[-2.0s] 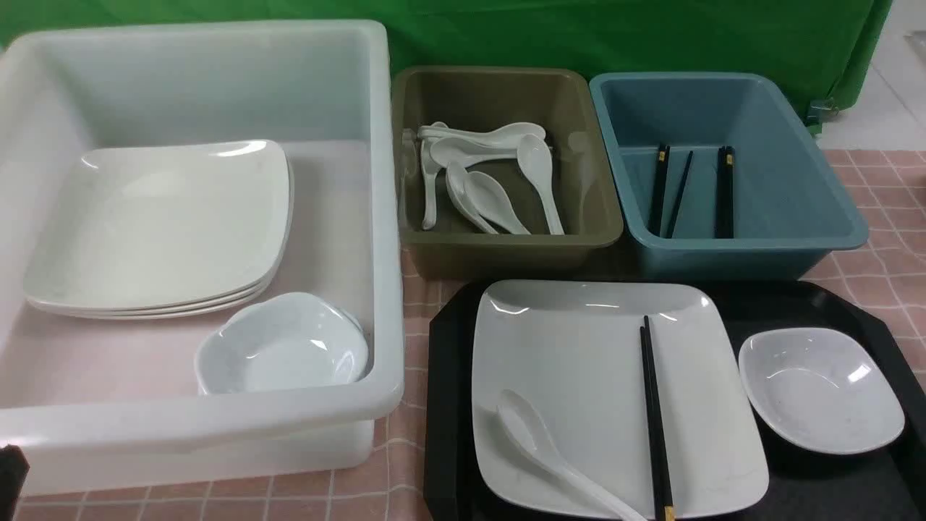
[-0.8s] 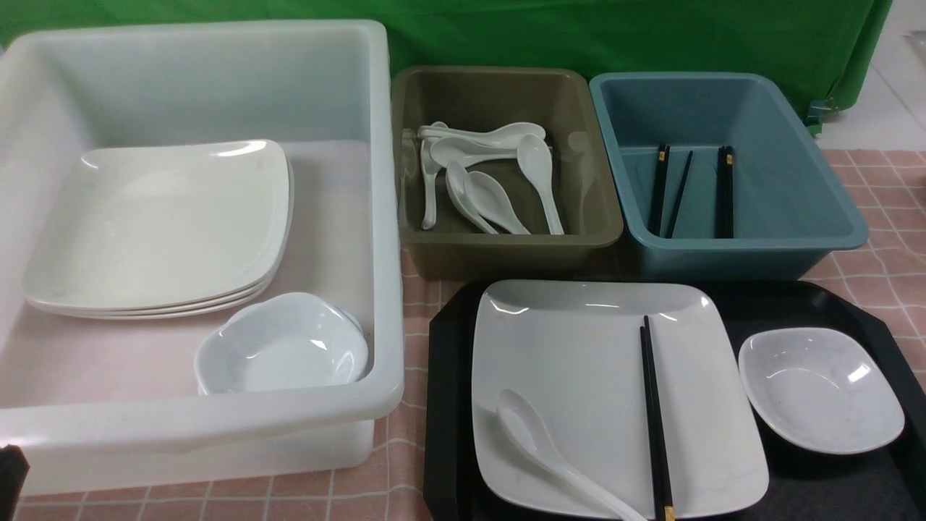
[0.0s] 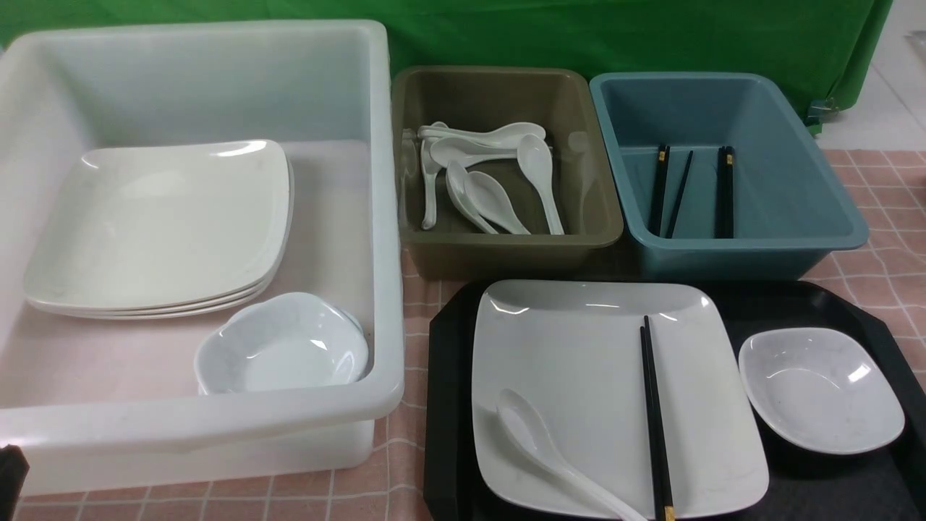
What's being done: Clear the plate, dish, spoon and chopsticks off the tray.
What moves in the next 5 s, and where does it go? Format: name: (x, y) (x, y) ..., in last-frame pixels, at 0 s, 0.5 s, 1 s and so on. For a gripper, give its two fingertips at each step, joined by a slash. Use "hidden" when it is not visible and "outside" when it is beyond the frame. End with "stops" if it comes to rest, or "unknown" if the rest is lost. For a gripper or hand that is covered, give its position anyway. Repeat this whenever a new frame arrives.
pair of black chopsticks: (657, 423) (657, 423) (657, 423) (657, 423) (657, 423) (657, 423) (661, 435) (730, 291) (717, 187) (709, 192) (705, 192)
robot's right gripper: outside outside outside (912, 408)/(918, 409) (710, 476)/(750, 473) (615, 450)/(670, 444) (651, 473)/(669, 469) (725, 374)/(746, 367) (743, 65)/(764, 69) (720, 175)/(746, 178) (871, 319)/(876, 318)

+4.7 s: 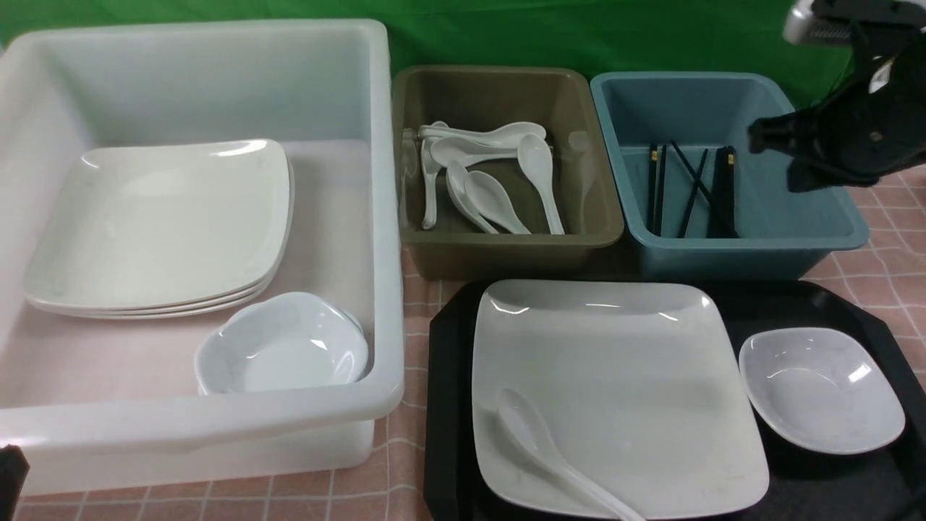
white soup spoon: (558, 456) (558, 456) (558, 456) (558, 456) (558, 456) hidden (558, 456) (561, 450) (564, 442) (567, 434) (546, 341)
robot's left gripper: (7, 459)/(11, 459) (6, 459)/(10, 459) (45, 444)/(45, 442) outside (313, 272)/(315, 271) (612, 503)/(620, 508) (568, 482)/(568, 502) (595, 445)/(578, 485) (588, 462)/(573, 497) (596, 424)/(596, 430) (589, 122)/(594, 124)
robot's right gripper: (790, 174)/(794, 174) (913, 433)/(917, 432) outside outside outside outside outside outside outside outside outside

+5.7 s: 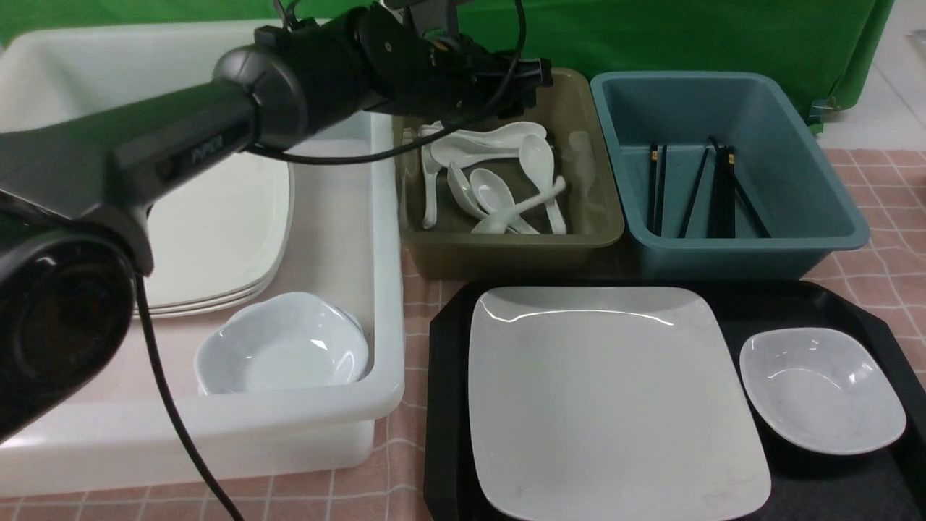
white soup spoon: (517, 211) (530, 218) (538, 221) (538, 221) (538, 221) (538, 221) (538, 221) (538, 221) (538, 221) hidden (538, 221)
small white dish: (820, 389) (820, 389) (820, 389) (820, 389) (820, 389) (820, 389) (820, 389) (820, 389) (886, 355) (615, 209) (318, 225)
robot's left gripper: (506, 101)/(535, 94) (520, 59)/(543, 54) (441, 161)/(441, 161) (333, 409)/(335, 409) (274, 477)/(279, 478) (277, 471)/(284, 472) (276, 471)/(285, 473) (278, 457)/(288, 459) (264, 314)/(277, 317) outside outside
robot's right gripper: outside outside outside outside outside (841, 503)/(888, 480) (790, 483)/(821, 440) (799, 450)/(806, 435) (871, 400)/(879, 391) (701, 254)/(708, 243) (316, 253)/(321, 241)

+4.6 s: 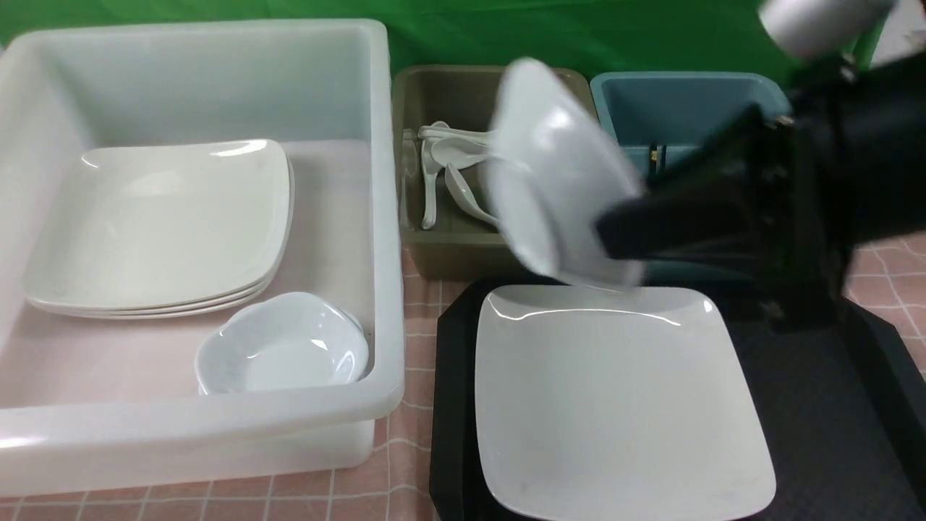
small white dish: (561, 179) (258, 236) (289, 260) (294, 281) (292, 252) (304, 260) (304, 259) (305, 257) (298, 287) (280, 340) (273, 346)
robot's right gripper: (615, 228)/(620, 217) (291, 267)/(295, 255) (289, 309)/(292, 298) (276, 360)/(286, 322) (245, 341)/(252, 313) (239, 259)/(264, 214) (237, 294)/(269, 241) (260, 291)/(268, 278) (260, 272)/(265, 264) (238, 377)/(251, 352) (308, 297)/(323, 268)

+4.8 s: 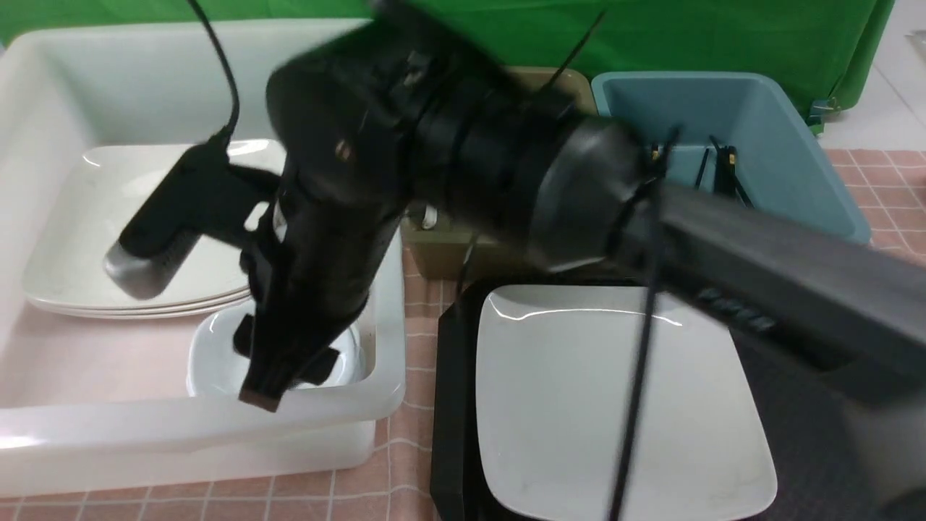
small white dish: (273, 346) (273, 346) (273, 346) (273, 346) (273, 346) hidden (266, 346) (256, 348) (247, 349) stops
white square plate: (619, 404) (619, 404) (619, 404) (619, 404) (619, 404) (619, 404) (619, 404) (619, 404) (629, 398) (645, 392) (660, 391)
robot's left gripper: outside (54, 115)/(57, 114) (449, 298)/(452, 298) (613, 466)/(661, 488) (557, 474)/(562, 477) (583, 502)/(586, 502) outside/(570, 520) outside/(539, 516) (504, 516)/(553, 503) (547, 485)/(594, 479) (522, 459)/(568, 453)
robot's right gripper: (273, 379)/(302, 320) (567, 165)/(571, 161) outside outside outside outside outside outside stops

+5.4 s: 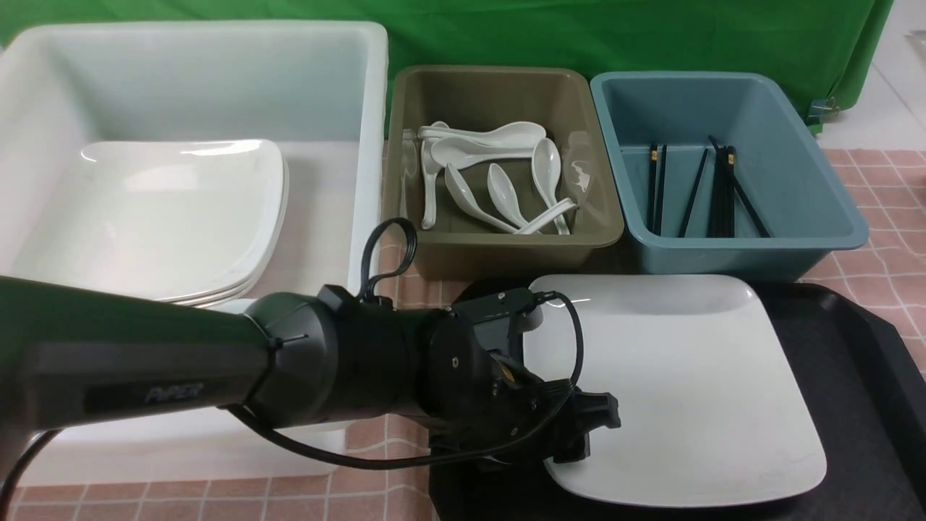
white square plate: (668, 391) (714, 411) (680, 313) (484, 235) (252, 170) (120, 141) (137, 169) (144, 189) (146, 206) (148, 216) (148, 216)
robot's left gripper: (544, 455)/(585, 449) (592, 407)/(595, 406) (562, 301)/(565, 300) (132, 16)/(135, 13) outside outside (20, 183)/(22, 182) outside/(10, 190) outside/(23, 164) (252, 116)/(252, 116) (373, 155)/(374, 155)

